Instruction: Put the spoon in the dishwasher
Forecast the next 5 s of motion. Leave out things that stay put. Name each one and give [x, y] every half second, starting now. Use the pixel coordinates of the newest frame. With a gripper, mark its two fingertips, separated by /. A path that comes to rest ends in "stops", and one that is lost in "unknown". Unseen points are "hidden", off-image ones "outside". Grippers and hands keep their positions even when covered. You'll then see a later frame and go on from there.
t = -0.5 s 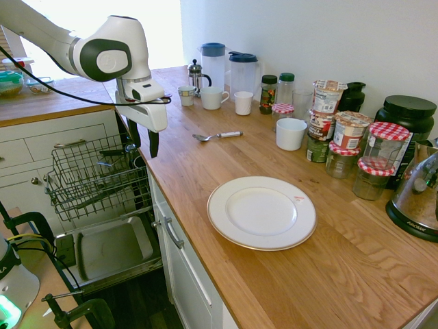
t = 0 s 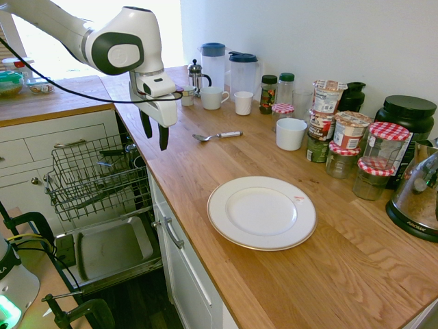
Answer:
metal spoon with white handle: [218, 136] [218, 136] [218, 136] [218, 136] [218, 136] [218, 136] [218, 136] [218, 136] [213, 131] [167, 110] [121, 113]
gripper: [166, 147]/[153, 136] [184, 128]/[176, 116] [200, 135]/[197, 124] [210, 138]/[209, 128] [213, 141]/[213, 131] [211, 141]/[211, 132] [213, 140]/[213, 134] [214, 139]/[214, 136] [212, 132]/[212, 132] [165, 111]/[165, 111] [109, 114]/[109, 114]

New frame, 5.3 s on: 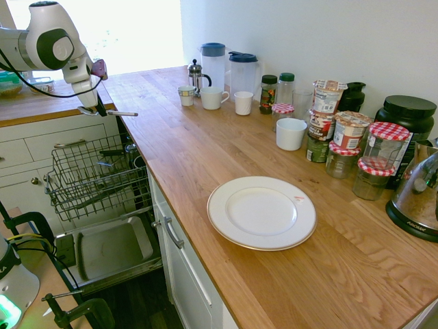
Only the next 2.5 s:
metal spoon with white handle: [107, 112] [94, 133] [83, 153] [84, 164] [86, 174] [87, 182]
gripper: [104, 115]/[104, 114] [78, 131]/[78, 130] [80, 152]/[80, 152] [85, 171]/[85, 170] [82, 181]/[82, 181] [82, 182]/[82, 181]

